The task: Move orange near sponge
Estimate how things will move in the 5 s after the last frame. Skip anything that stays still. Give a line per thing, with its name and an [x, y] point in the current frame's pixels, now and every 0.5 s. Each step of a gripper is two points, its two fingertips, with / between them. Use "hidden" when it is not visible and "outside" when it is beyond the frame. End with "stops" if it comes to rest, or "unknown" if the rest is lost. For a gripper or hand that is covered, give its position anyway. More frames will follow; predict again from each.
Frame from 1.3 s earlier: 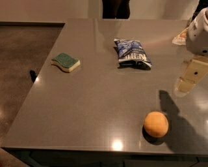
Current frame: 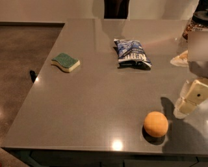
orange: [156, 124] [156, 124] [156, 124] [156, 124] [156, 124] [156, 125] [152, 120] [132, 105] [108, 88] [92, 79] [83, 73]
robot gripper: [171, 62]/[177, 116] [165, 75]/[176, 133] [159, 86]/[173, 148] [156, 92]/[171, 155] [152, 100]/[165, 154] [148, 109]/[157, 146] [143, 107]/[148, 134] [126, 93]/[128, 118] [104, 78]/[103, 99] [89, 70]/[87, 89] [81, 65]/[78, 82]

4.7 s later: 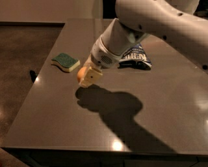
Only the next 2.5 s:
orange: [86, 75] [82, 71] [80, 69] [81, 68] stops
robot gripper: [84, 68]/[81, 85] [79, 64]/[76, 80] [78, 63]/[75, 78] [78, 62]/[75, 76] [79, 61]/[76, 75] [80, 58]/[75, 78]

